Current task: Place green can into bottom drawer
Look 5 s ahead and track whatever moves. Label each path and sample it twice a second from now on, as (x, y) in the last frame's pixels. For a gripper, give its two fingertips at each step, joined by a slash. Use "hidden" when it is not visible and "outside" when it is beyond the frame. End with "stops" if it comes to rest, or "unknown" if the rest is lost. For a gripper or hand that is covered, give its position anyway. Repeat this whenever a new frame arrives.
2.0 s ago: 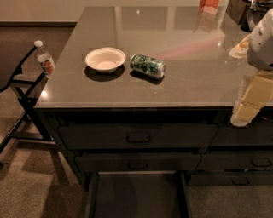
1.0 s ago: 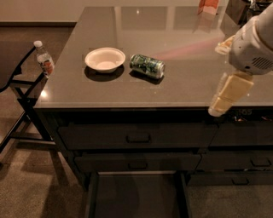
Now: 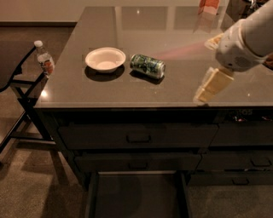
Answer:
green can: (148, 66) (148, 66) (148, 66) (148, 66) (148, 66) (148, 66) (148, 66) (144, 67) (142, 68) (149, 70) (161, 70)
robot gripper: (198, 101)/(206, 44) (181, 93)/(191, 43) (169, 86)/(180, 43) (158, 83)/(169, 43) (148, 82)/(161, 45) (144, 82)/(156, 49) (139, 82)/(152, 54) (140, 76)/(149, 57) (140, 75)/(147, 59) (147, 77)/(153, 59) (159, 77)/(165, 59)

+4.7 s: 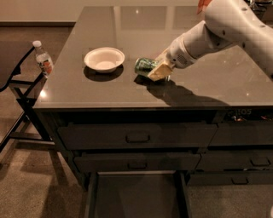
green can: (153, 70) (165, 70) (177, 79) (189, 95) (197, 119) (192, 137) (188, 142) (181, 150) (175, 163) (173, 171) (172, 175)
robot gripper: (151, 77)/(157, 59) (163, 78)/(169, 59) (176, 87)/(182, 66) (187, 105)/(193, 82) (194, 130)/(200, 105) (190, 148)/(196, 124) (185, 152)/(191, 130) (178, 160)/(185, 139) (173, 172)/(180, 153) (171, 179)/(178, 162) (170, 183)/(176, 166)

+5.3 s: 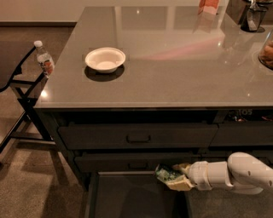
green can: (169, 176) (165, 175) (163, 172) (162, 177) (162, 181) (158, 183) (154, 187) (150, 189) (145, 191) stops
robot gripper: (167, 184)/(173, 166) (163, 184)/(169, 167) (161, 182)/(168, 165) (160, 186)/(166, 169) (160, 190)/(165, 173) (157, 193)/(163, 176) (153, 197)/(159, 181) (149, 198)/(154, 182) (144, 199)/(148, 184) stops

